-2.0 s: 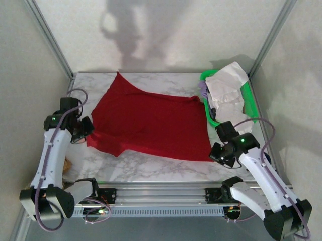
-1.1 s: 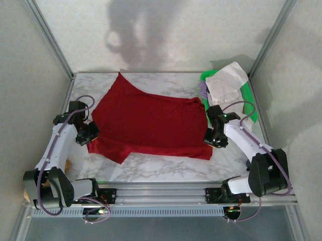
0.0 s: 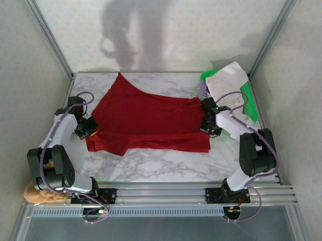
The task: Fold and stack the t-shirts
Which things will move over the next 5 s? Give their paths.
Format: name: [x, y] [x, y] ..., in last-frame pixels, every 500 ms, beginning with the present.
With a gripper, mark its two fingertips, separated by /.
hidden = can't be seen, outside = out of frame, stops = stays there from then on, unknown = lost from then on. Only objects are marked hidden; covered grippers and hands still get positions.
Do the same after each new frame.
robot's left gripper: [94, 132]/[94, 132] [88, 134]/[96, 129] [91, 144]/[100, 138] [94, 146]/[102, 141] [102, 138]/[102, 138] [110, 118]/[112, 115] [101, 112]/[107, 105] [109, 138]/[115, 130] [110, 138]/[116, 129] [110, 135]/[116, 127] [116, 131]/[122, 124]
robot's right gripper: [209, 131]/[210, 132] [203, 128]/[211, 131] [202, 127]/[214, 131] [188, 130]/[199, 133] [183, 130]/[194, 134] stops

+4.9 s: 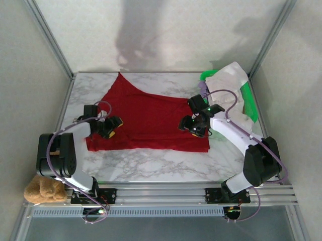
robot's left gripper: [115, 132]/[121, 124] [119, 124]/[125, 116] [122, 110]/[127, 103] [115, 121]/[122, 113] [117, 133]/[124, 125] [118, 134]/[125, 125] [122, 129]/[128, 120] [126, 108]/[134, 100] [121, 129]/[121, 129] [129, 134]/[136, 127] [140, 136]/[148, 129]
robot's right gripper: [182, 129]/[192, 133] [183, 129]/[194, 133] [182, 132]/[193, 136] [163, 131]/[173, 134] [163, 130]/[174, 133] [166, 131]/[177, 134] [166, 131]/[177, 134] [171, 129]/[182, 132] [176, 135]/[184, 137] [179, 137]/[191, 141] [184, 134]/[195, 139]

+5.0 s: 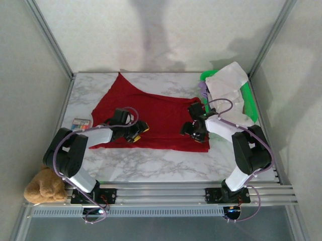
red t-shirt: [147, 119] [147, 119] [147, 119] [147, 120] [148, 125] [148, 131] [147, 131] [144, 134] [141, 136] stops
robot's left gripper: [140, 136]/[148, 129] [146, 126]/[152, 119] [136, 118]/[143, 113] [122, 139]/[122, 139] [120, 146]/[120, 146] [120, 131]/[120, 131] [117, 131]/[117, 131] [108, 134]/[108, 134] [107, 111]/[111, 108] [114, 91]/[121, 87] [120, 84]/[126, 80]
robot's right gripper: [184, 134]/[195, 139] [185, 130]/[197, 135] [187, 127]/[196, 130] [186, 140]/[186, 140] [187, 152]/[187, 152] [183, 146]/[183, 146] [178, 147]/[179, 147] [173, 155]/[173, 155] [175, 141]/[179, 142] [184, 125]/[190, 127] [186, 125]/[192, 127]

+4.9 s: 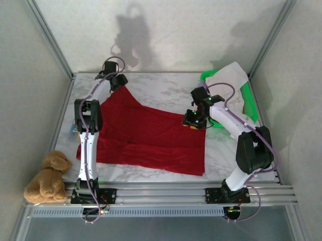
red t-shirt: [141, 136] [141, 136] [141, 136] [141, 136] [141, 136] [141, 136] [141, 136] [141, 139] [141, 141] stops
robot's left gripper: [118, 85]/[125, 81] [124, 86]/[126, 85] [121, 86]/[121, 86] [120, 84]/[120, 84] [117, 86]/[117, 86] [117, 86]/[117, 86] [115, 85]/[115, 85] [102, 89]/[102, 89] [98, 105]/[98, 105] [100, 123]/[100, 123] [100, 128]/[100, 128]
robot's right gripper: [185, 125]/[191, 127] [187, 125]/[193, 127] [188, 123]/[197, 127] [187, 123]/[198, 127] [193, 117]/[201, 119] [197, 121]/[201, 122] [202, 120]/[202, 120] [207, 128]/[208, 128] [205, 144]/[206, 144] [197, 149]/[206, 146] [182, 135]/[192, 133]

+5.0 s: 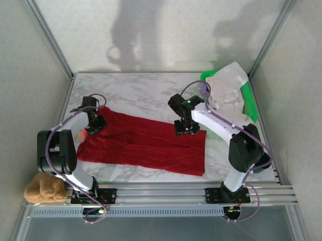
robot's left gripper: [100, 128]/[100, 128] [109, 102]/[109, 102] [118, 100]/[118, 100] [124, 101]/[124, 101] [124, 103]/[124, 103] [124, 104]/[124, 104] [120, 101]/[120, 101] [118, 100]/[118, 100] [119, 102]/[119, 102] [119, 103]/[119, 103] [117, 101]/[117, 101]
robot's right gripper: [181, 135]/[191, 133] [161, 126]/[171, 126] [143, 124]/[148, 124] [121, 125]/[125, 123] [119, 125]/[125, 121] [124, 120]/[125, 120] [123, 119]/[123, 119] [120, 122]/[126, 119] [121, 119]/[126, 118] [125, 120]/[125, 120] [125, 117]/[125, 117]

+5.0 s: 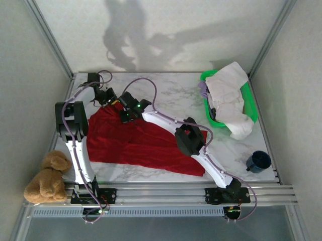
robot's left gripper: [117, 101]/[117, 101] [114, 99]/[114, 99] [105, 111]/[105, 111] [99, 128]/[99, 128] [90, 134]/[99, 129] [97, 113]/[104, 109] [106, 113]/[108, 111] [104, 104]/[104, 104] [101, 107]/[103, 106] [97, 103]/[98, 103] [109, 130]/[109, 130]
robot's right gripper: [125, 117]/[125, 117] [126, 122]/[126, 122] [126, 134]/[126, 134] [126, 141]/[126, 141] [129, 144]/[135, 142] [142, 128]/[148, 128] [148, 135]/[153, 135] [150, 136]/[155, 137] [150, 136]/[155, 137] [159, 134]/[164, 134] [175, 141]/[175, 141]

